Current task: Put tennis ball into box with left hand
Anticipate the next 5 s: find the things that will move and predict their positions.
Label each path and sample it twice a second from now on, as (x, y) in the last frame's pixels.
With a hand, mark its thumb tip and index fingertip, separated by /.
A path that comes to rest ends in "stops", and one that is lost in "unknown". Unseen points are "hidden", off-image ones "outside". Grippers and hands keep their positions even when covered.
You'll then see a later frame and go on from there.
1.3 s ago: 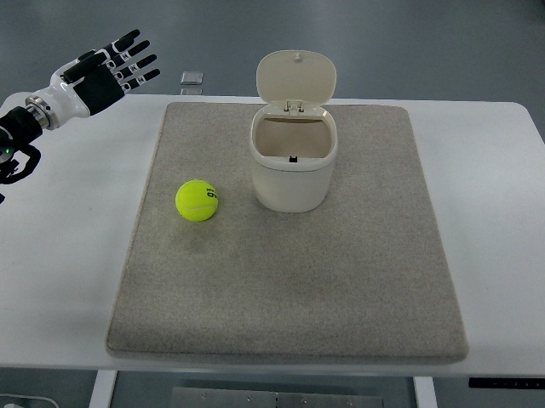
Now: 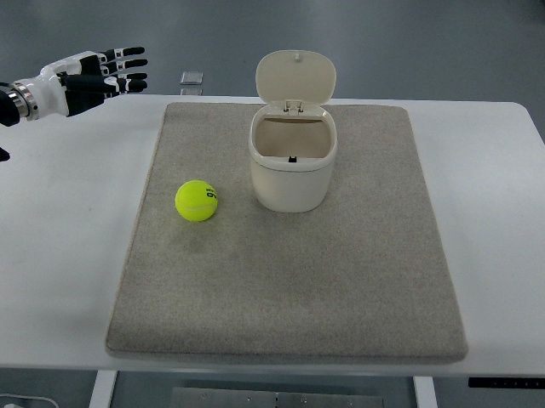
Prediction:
yellow tennis ball: (197, 201) (197, 201) (197, 201) (197, 201) (197, 201) (198, 202) (202, 195) (216, 149) (235, 111) (269, 117) (290, 120)
white and black robot hand: (146, 85)/(143, 49) (148, 124)/(162, 72) (152, 159)/(182, 100) (159, 188)/(203, 135) (167, 212)/(221, 167) (175, 216)/(222, 181) (185, 210)/(222, 184) (198, 164)/(238, 136) (215, 128)/(258, 98) (247, 132)/(293, 105) (268, 134)/(314, 110)

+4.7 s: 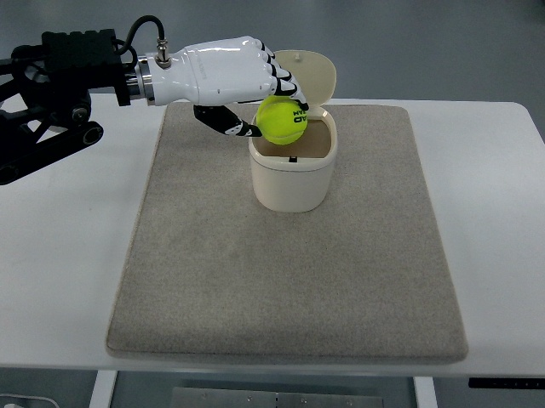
yellow tennis ball: (282, 119) (295, 121) (298, 132) (301, 144) (304, 155) stops
white and black robot hand: (261, 133)/(307, 108) (273, 135)/(319, 111) (250, 147)/(291, 104) (227, 159)/(264, 97) (204, 170)/(236, 90) (182, 138)/(204, 78) (160, 106)/(173, 66) (138, 80)/(147, 56) (115, 81)/(144, 55) (100, 80)/(140, 53) (95, 78)/(135, 51)

